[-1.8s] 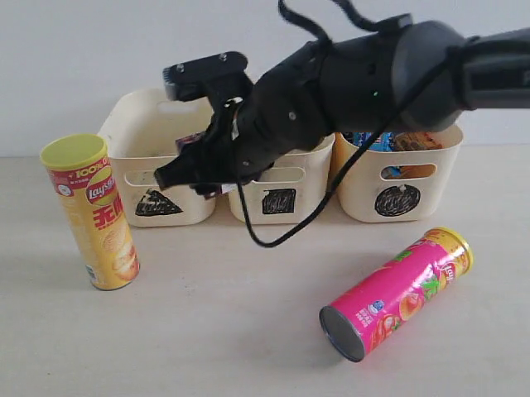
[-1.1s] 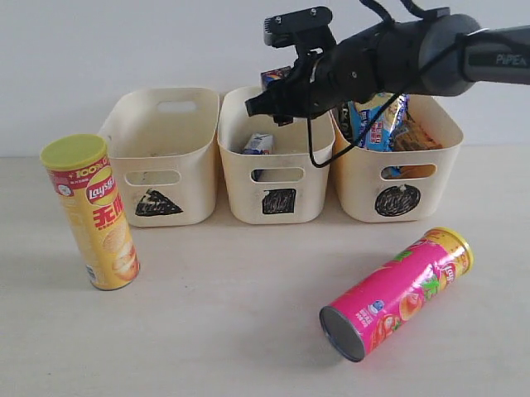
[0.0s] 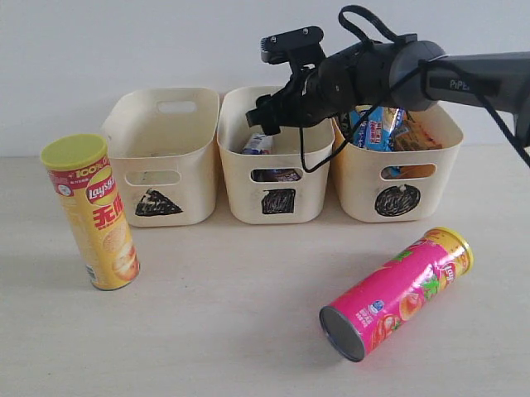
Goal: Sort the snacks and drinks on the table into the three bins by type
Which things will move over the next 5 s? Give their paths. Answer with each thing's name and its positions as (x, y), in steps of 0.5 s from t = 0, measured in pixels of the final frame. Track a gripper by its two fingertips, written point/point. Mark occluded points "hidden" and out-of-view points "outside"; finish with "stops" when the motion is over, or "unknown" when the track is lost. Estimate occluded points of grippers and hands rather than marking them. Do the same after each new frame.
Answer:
robot's right gripper: (264, 121)/(307, 109) (319, 111)/(319, 111) (396, 116)/(396, 116) outside outside outside outside outside outside outside outside

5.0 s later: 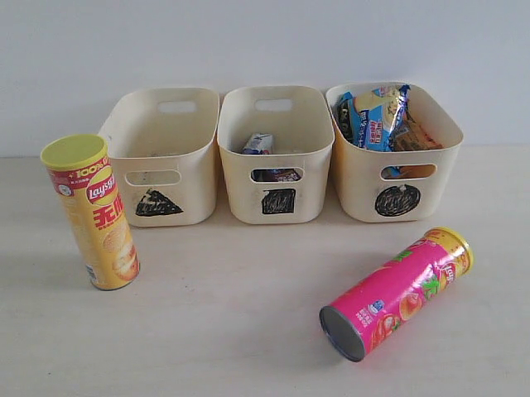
robot's left gripper: outside outside outside outside outside outside outside outside (200, 163)/(203, 166) (327, 219)/(330, 222) (373, 237)/(383, 248)

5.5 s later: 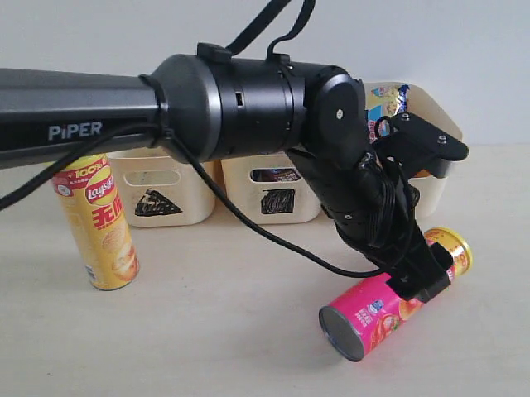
pink chip can: (396, 294) (396, 294) (396, 294) (399, 283) (397, 244) (353, 145) (223, 92) (154, 58) (156, 65) (171, 88) (184, 138)
robot's left gripper: (376, 239)/(430, 295) (396, 250)/(457, 311) (386, 269)/(442, 329) (393, 285)/(429, 325) (400, 225)/(439, 266) (349, 130)/(392, 171) (207, 82)/(250, 107) (136, 45)/(182, 59) (143, 69)/(184, 79) (162, 87)/(199, 96) (159, 90)/(205, 102)

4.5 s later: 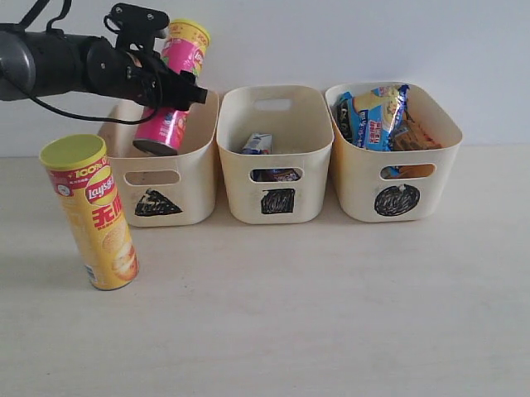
pink chip can: (171, 88) (184, 138) (159, 162) stops
robot's left gripper: (162, 87)/(199, 96) (159, 90)/(205, 102) (149, 56)/(167, 62) (102, 50)/(105, 51) (63, 58)/(66, 59) (36, 115)/(40, 116) (8, 189)/(49, 195) (24, 212)/(101, 223) (49, 197)/(122, 211) (57, 184)/(128, 194) (74, 195)/(141, 205)

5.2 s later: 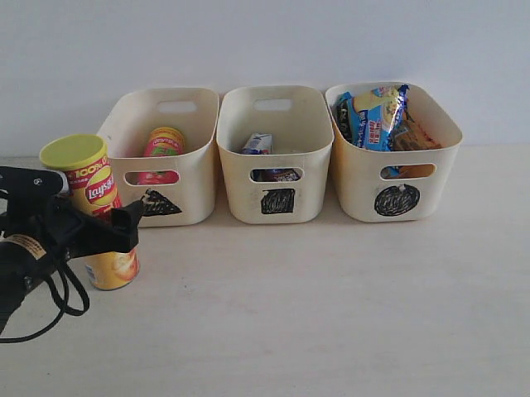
yellow chip can: (92, 212) (92, 208) (60, 193) (55, 117) (91, 96) (127, 75) (157, 63) (164, 85) (188, 121) (189, 135) (188, 138)
robot's left gripper: (76, 197)/(139, 207) (86, 199)/(129, 205) (55, 189)/(102, 191) (51, 118)/(101, 120) (71, 31)/(120, 34) (128, 43)/(169, 46) (157, 75)/(193, 78) (162, 93)/(197, 96) (156, 99)/(207, 102) (156, 63)/(183, 66) (139, 66)/(142, 66)

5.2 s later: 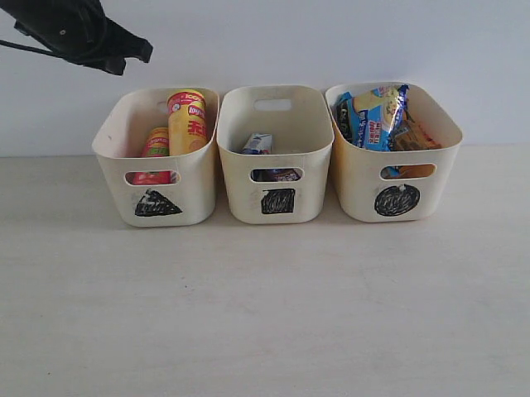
robot's left gripper: (124, 71)/(126, 72) (79, 69)/(82, 70) (8, 94)/(12, 94) outside outside outside outside outside outside stops

